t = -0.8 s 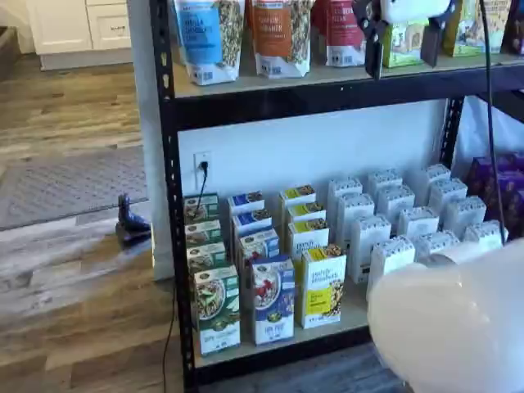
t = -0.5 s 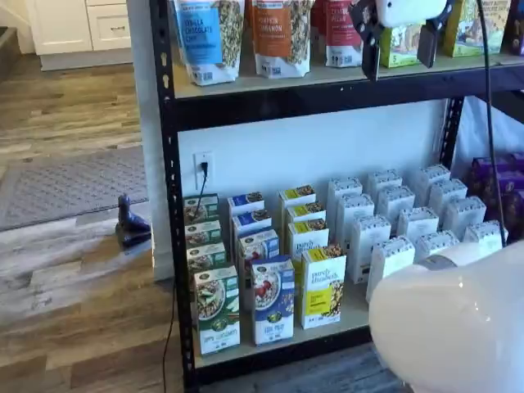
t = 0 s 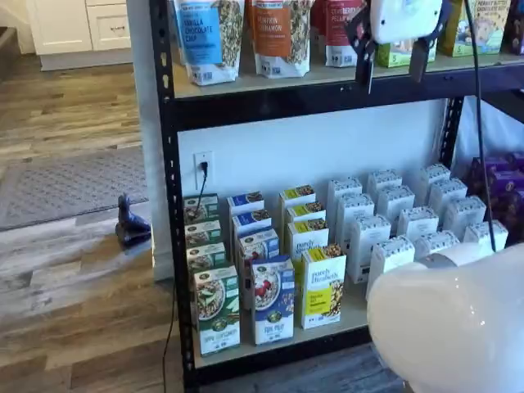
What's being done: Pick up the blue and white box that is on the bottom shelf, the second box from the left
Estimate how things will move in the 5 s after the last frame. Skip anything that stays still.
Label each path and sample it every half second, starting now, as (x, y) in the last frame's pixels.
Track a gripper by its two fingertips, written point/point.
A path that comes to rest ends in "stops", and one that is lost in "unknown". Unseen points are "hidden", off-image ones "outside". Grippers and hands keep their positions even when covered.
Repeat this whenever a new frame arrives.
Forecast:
white gripper with black fingers: (366, 93)/(418, 82) (353, 116)/(403, 107) (345, 147)/(393, 137) (337, 177)/(382, 166) (325, 203)/(368, 192) (314, 224)/(356, 212) (305, 240)/(346, 229) (297, 253)/(338, 241) (290, 266)/(330, 255) (287, 282)/(324, 272) (287, 287)/(323, 279)

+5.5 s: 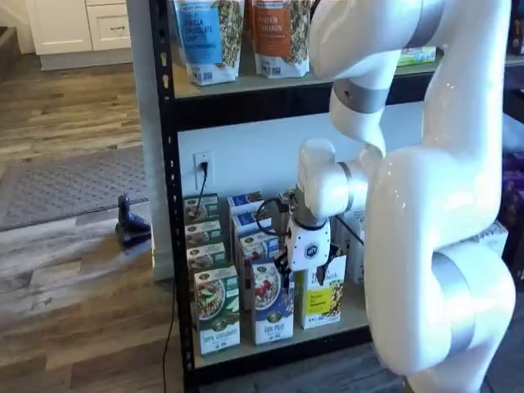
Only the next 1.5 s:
white gripper with black fingers: (287, 293)/(321, 286) (281, 288)/(314, 281) (274, 281)/(306, 273) (270, 277)/(303, 269)

